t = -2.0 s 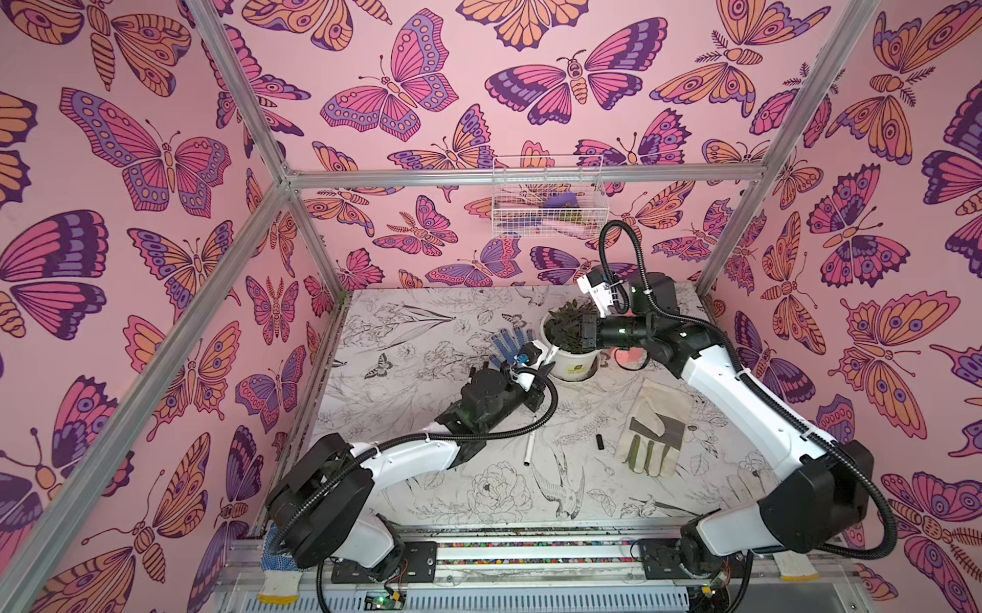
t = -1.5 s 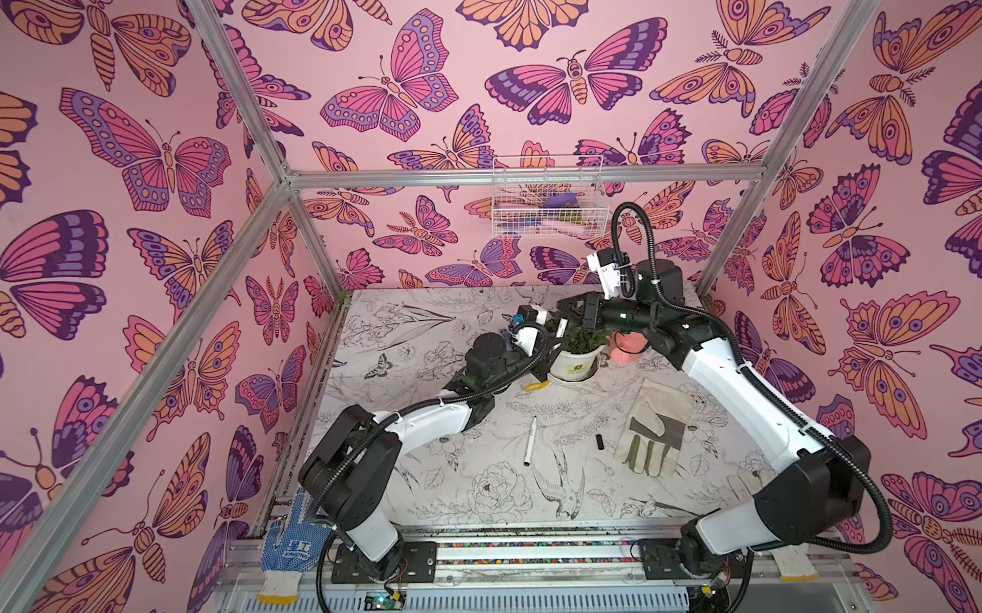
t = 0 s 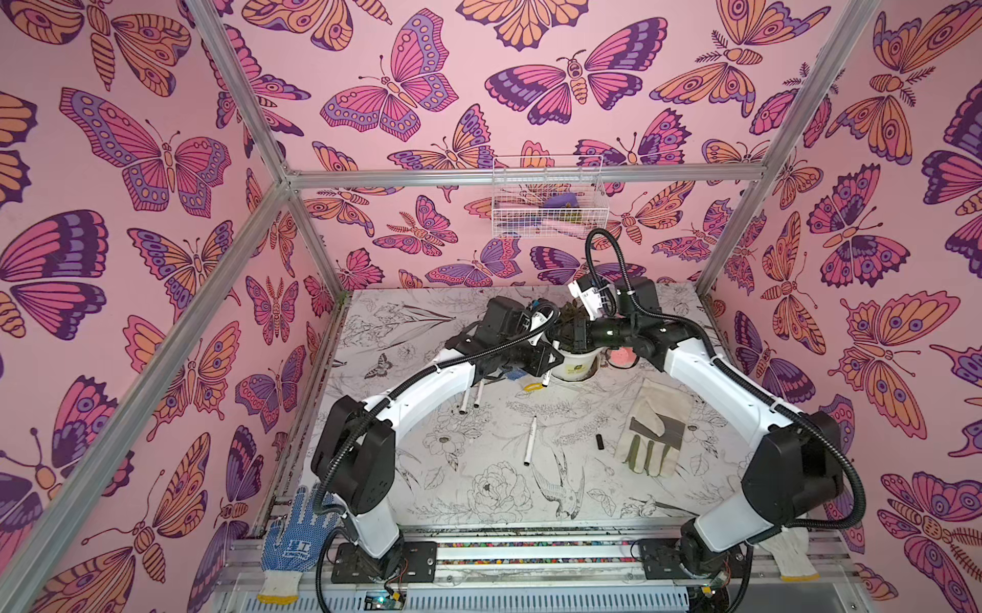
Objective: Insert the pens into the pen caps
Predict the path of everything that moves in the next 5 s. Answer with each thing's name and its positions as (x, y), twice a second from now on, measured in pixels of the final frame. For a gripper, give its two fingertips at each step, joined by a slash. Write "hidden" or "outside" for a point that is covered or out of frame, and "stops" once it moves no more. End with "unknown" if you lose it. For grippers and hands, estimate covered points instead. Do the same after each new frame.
white marker pen: (551, 363) (546, 360) (532, 382) hidden hidden hidden (500, 398) (500, 398) (500, 398) hidden hidden
black pen cap: (558, 337) (556, 339) (540, 365) hidden hidden hidden (482, 411) (482, 411) (482, 411) hidden hidden
white marker pen: (531, 440) (531, 440) (531, 440) (531, 440) (531, 440) (531, 440) (531, 440) (531, 440) hidden hidden (554, 368)
left gripper: (549, 357)/(560, 360) (543, 359)/(553, 362) (526, 384)/(537, 388) (503, 386)/(511, 389) (499, 394)/(506, 398) (500, 391)/(509, 395) (500, 386)/(513, 392) (531, 434)/(546, 434) (526, 444)/(535, 446) (528, 405)/(537, 408) (546, 379)/(555, 382)
right gripper: (557, 333)/(557, 340) (557, 327)/(558, 339) (558, 332)/(560, 347) (571, 336)/(572, 349) (568, 342)/(569, 356) (572, 342)/(574, 356) (572, 342)/(574, 356) (574, 343)/(575, 357) (577, 342)/(578, 356) (574, 349)/(575, 362) (568, 354)/(569, 366)

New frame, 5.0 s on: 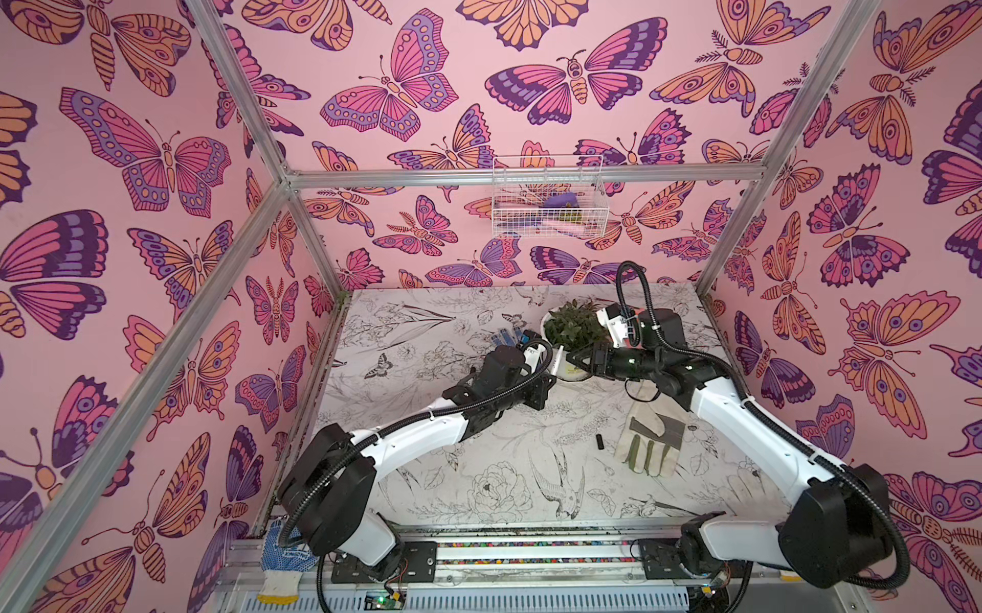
white marker pen: (554, 368) (554, 372) (554, 372) (554, 372) (535, 360) (525, 359) (523, 359) (542, 368) (557, 379) stops
black pen cap: (600, 441) (600, 441) (600, 441) (600, 441) (600, 441) (600, 441) hidden (591, 379) (562, 346) (564, 349) (566, 353)
left gripper: (546, 379)/(555, 382) (549, 379)/(558, 382) (551, 377)/(561, 380) (552, 375)/(562, 378) (532, 371)/(541, 374) (522, 371)/(531, 374) (520, 371)/(529, 374) (537, 377)/(546, 380) (551, 388)/(560, 391) stops
right gripper: (568, 354)/(569, 366) (557, 352)/(558, 363) (557, 352)/(558, 363) (558, 354)/(559, 364) (583, 389)/(586, 396) (594, 429)/(596, 440) (597, 438)/(600, 446) (589, 375)/(591, 383) (560, 342)/(560, 349) (563, 346)/(563, 353) (564, 350)/(564, 356)

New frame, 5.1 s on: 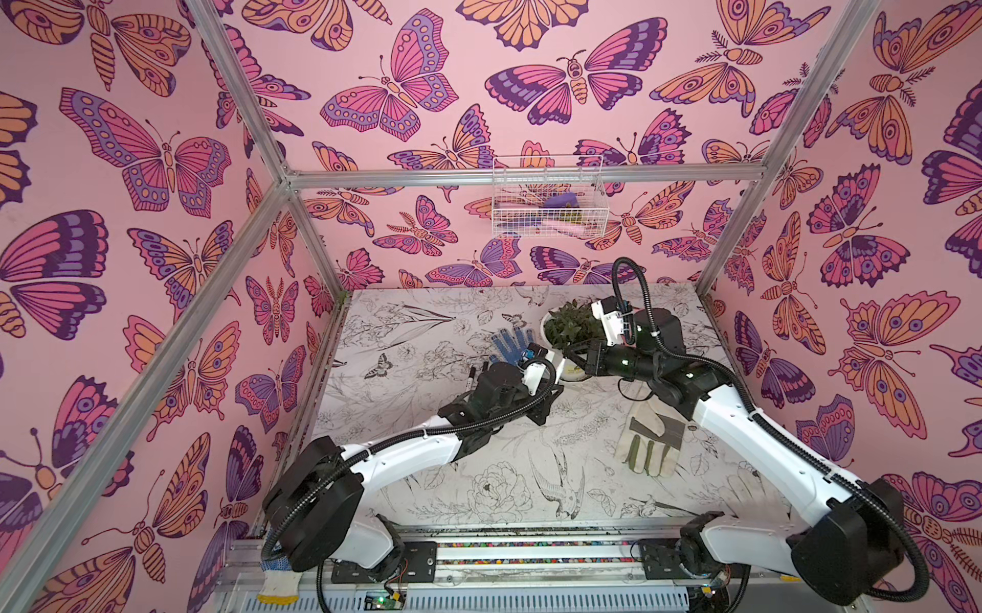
white marker pen: (557, 375) (557, 375) (554, 371) (550, 360) (552, 372) (552, 372) (554, 372) (555, 379) (548, 363) (547, 350) (549, 344)
black pen cap: (566, 354) (566, 357) (562, 355) (555, 357) (563, 347) (563, 348) (563, 352) (560, 356) (552, 343) (551, 333) (555, 331)
left gripper: (551, 385)/(560, 388) (551, 385)/(560, 388) (549, 376)/(559, 379) (544, 366)/(553, 369) (548, 372)/(557, 375) (548, 372)/(557, 375) (549, 372)/(558, 375) (551, 377)/(560, 380) (543, 366)/(552, 369) (541, 354)/(550, 357) (543, 349)/(552, 352)
right gripper: (565, 351)/(565, 357) (565, 354)/(565, 360) (561, 352)/(561, 359) (553, 354)/(553, 362) (562, 342)/(562, 350) (562, 343)/(562, 351) (562, 348)/(562, 356) (558, 351)/(560, 359) (551, 339)/(552, 346) (550, 329)/(551, 336) (553, 328)/(555, 335)

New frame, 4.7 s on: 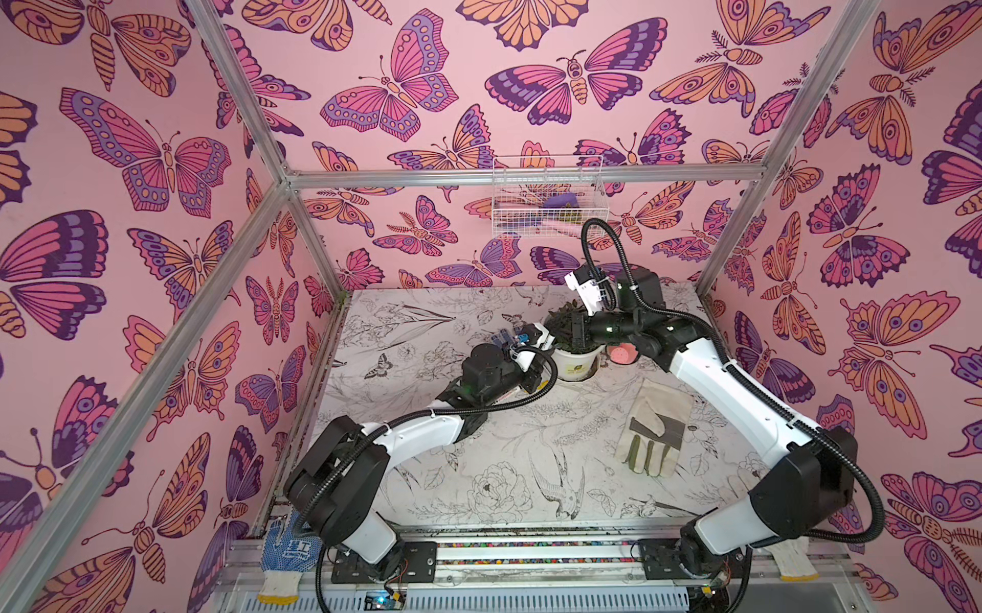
white marker pen: (546, 345) (551, 343) (543, 359) (549, 368) (549, 356) (548, 345) (548, 336) (549, 343) (555, 378) (531, 382) hidden
black pen cap: (551, 329) (557, 333) (551, 342) (557, 348) (558, 337) (558, 326) (559, 318) (559, 326) (564, 359) (540, 367) hidden
left gripper: (540, 349)/(549, 352) (545, 349)/(554, 352) (537, 366)/(546, 369) (545, 371)/(554, 374) (544, 359)/(553, 362) (544, 347)/(553, 350) (543, 337)/(553, 340) (545, 344)/(554, 348) (550, 381)/(560, 386) (526, 385)/(536, 389) (506, 379)/(515, 384)
right gripper: (549, 325)/(551, 333) (555, 329)/(557, 337) (549, 339)/(551, 346) (554, 343)/(555, 351) (554, 332)/(556, 340) (555, 321)/(557, 329) (556, 313)/(557, 321) (556, 321)/(558, 329) (549, 338)/(552, 349) (565, 326)/(567, 341) (578, 323)/(580, 338)

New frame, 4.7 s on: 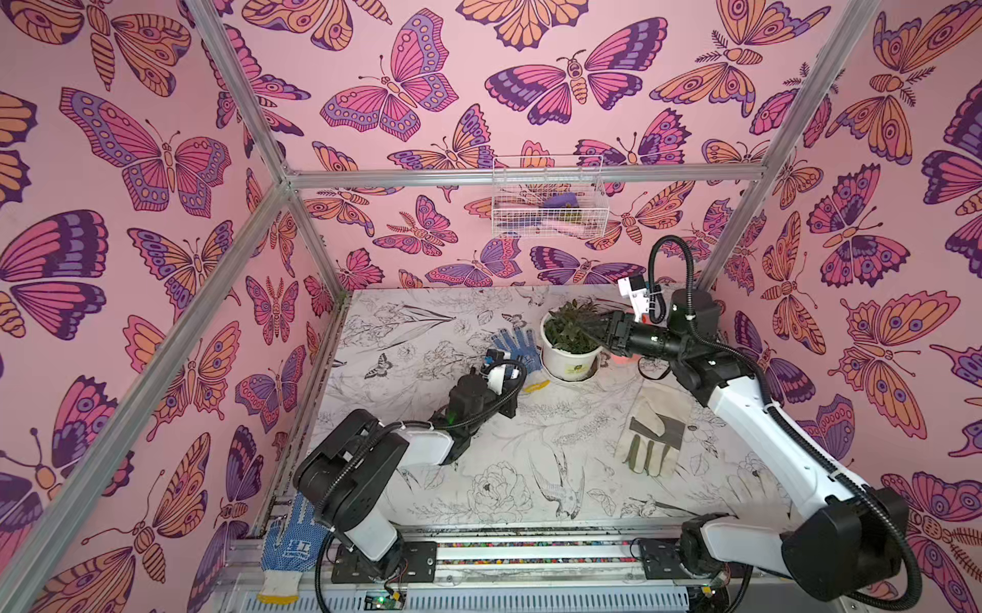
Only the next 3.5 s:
left gripper: (508, 379)/(517, 383) (504, 380)/(513, 384) (500, 382)/(509, 385) (497, 380)/(513, 385) (431, 377)/(450, 380) (389, 392)/(411, 392) (383, 386)/(404, 386) (393, 383)/(414, 383)
right gripper: (577, 319)/(578, 334) (579, 326)/(581, 340) (582, 333)/(583, 346) (588, 336)/(589, 349) (649, 386)/(666, 385) stops

